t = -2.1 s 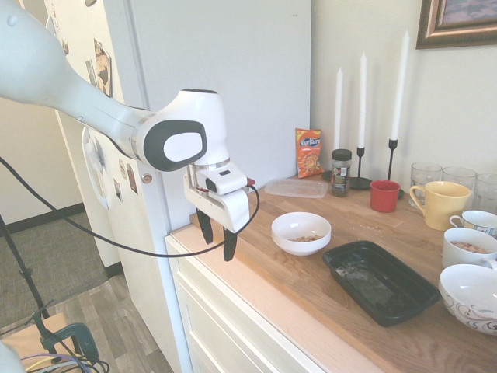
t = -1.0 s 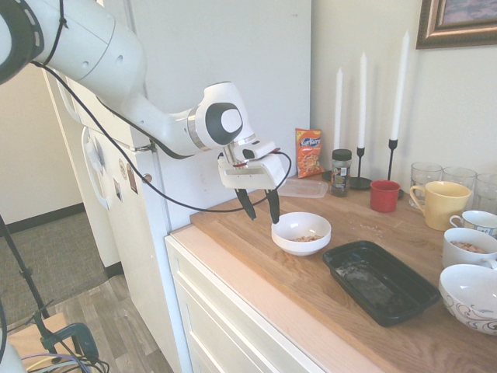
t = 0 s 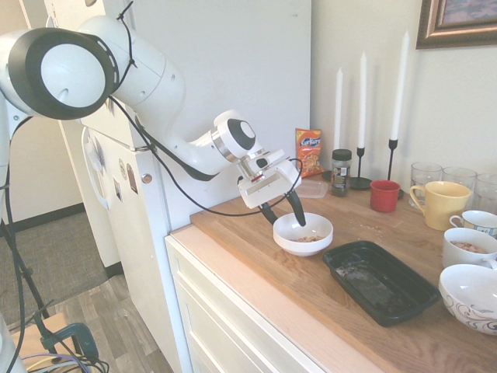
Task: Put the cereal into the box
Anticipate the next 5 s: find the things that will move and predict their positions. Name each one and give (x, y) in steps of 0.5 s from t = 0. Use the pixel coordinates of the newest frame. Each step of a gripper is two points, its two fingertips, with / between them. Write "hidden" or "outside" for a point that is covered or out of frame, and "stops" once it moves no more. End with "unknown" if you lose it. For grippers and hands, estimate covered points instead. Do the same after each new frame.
small white bowl: (303, 234) (304, 234) (304, 235) (307, 237) (309, 236) (317, 219) (332, 212) (349, 219) (364, 226) (368, 228) (374, 225)
ring-shaped cereal: (308, 242) (308, 242) (309, 242) (312, 244) (314, 244) (321, 227) (335, 222) (350, 230) (362, 237) (366, 238) (370, 234)
robot gripper: (280, 228)/(303, 225) (283, 231)/(304, 230) (286, 233)/(304, 234) (290, 237)/(299, 239) (291, 238)/(296, 240) (298, 220)/(303, 223) (312, 209)/(317, 212) (330, 210)/(333, 213) (344, 210)/(346, 214) (348, 210)/(351, 213) (355, 201)/(357, 204)

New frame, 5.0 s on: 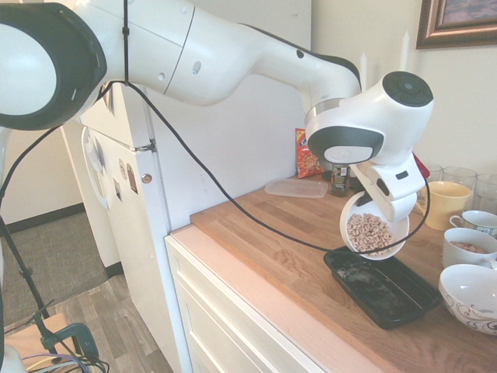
small white bowl: (374, 225) (373, 226) (372, 228) (372, 230) (374, 233) (379, 235) (385, 235) (385, 230) (381, 220) (370, 193) (344, 191)
ring-shaped cereal: (370, 234) (369, 238) (369, 243) (371, 252) (374, 266) (376, 276) (376, 281) stops
robot gripper: (355, 201)/(357, 204) (355, 201)/(358, 205) (356, 201)/(358, 205) (358, 203)/(361, 206) (362, 205)/(365, 209) (368, 208)/(372, 211) (376, 208)/(379, 211) (377, 204)/(380, 207) (370, 195)/(373, 198) (350, 172)/(353, 175) (323, 178)/(327, 181)

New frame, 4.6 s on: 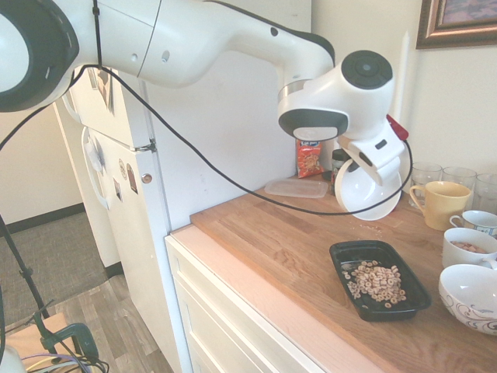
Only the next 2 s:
small white bowl: (368, 187) (337, 192) (307, 196) (302, 209) (307, 216)
robot gripper: (346, 168)/(349, 171) (318, 180)/(322, 183) (289, 193)/(294, 195) (286, 209)/(291, 212) (290, 217)/(295, 220)

